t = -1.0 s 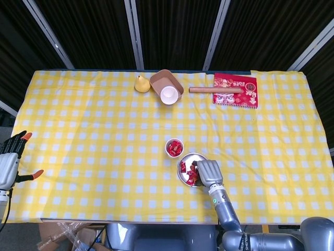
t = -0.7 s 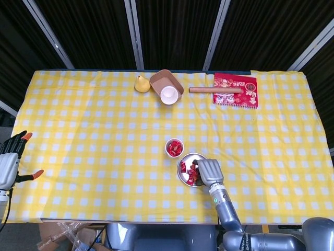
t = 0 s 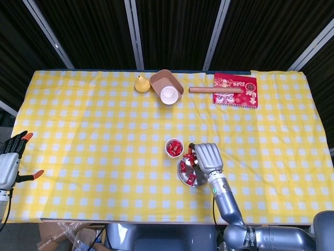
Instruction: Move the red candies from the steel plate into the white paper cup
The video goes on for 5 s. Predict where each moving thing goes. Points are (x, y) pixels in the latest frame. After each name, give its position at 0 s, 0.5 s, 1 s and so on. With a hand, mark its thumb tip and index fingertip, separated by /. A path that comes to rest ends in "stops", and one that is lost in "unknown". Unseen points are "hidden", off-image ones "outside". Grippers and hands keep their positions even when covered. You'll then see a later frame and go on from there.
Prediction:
red wrapped candy: (189, 157) (178, 148) stops
right robot hand: (191, 158)/(189, 153) (181, 152)/(180, 143) (177, 152)/(174, 143) (174, 150)/(171, 134) (176, 153)/(171, 132) (184, 162)/(180, 143) (192, 172)/(189, 156) (193, 176)/(190, 161) (189, 176)/(186, 161) (186, 178)/(183, 162) (185, 175)/(182, 162)

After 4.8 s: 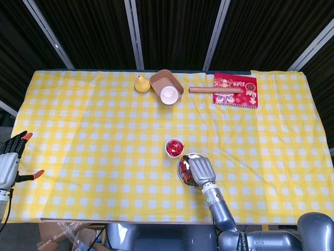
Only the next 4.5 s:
red wrapped candy: (183, 167) (184, 168) (184, 168) (185, 167) (181, 155) (176, 146) stops
right robot hand: (185, 176)/(182, 161) (185, 175)/(183, 162) (186, 174)/(183, 163) (186, 172)/(184, 162) (183, 160)/(181, 150) (177, 152)/(175, 141) (177, 152)/(174, 138) (186, 156)/(182, 140) (220, 166)/(216, 145) (252, 172)/(250, 142)

